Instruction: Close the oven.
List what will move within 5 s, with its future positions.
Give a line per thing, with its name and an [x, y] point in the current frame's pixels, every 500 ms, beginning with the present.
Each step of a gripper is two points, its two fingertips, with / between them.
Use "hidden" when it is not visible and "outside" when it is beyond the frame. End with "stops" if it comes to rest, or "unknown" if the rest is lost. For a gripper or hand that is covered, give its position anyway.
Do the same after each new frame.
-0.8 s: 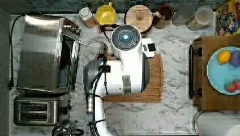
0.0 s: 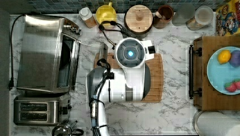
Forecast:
gripper: [128, 56]/[125, 54] [120, 64]/[117, 63] [120, 70]/[117, 69] [116, 68]/[114, 67] [115, 70]/[112, 69] [110, 73]/[108, 72] [108, 72]/[105, 71] [107, 70]/[105, 69] [107, 70]/[105, 69] [103, 69]/[101, 69] [100, 67]/[97, 67]

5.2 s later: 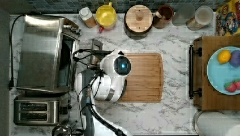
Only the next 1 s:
glass toaster oven door: [86, 65] [78, 64] [70, 63]
gripper: [98, 66]/[95, 66] [92, 64]/[88, 64] [66, 62]/[63, 62]

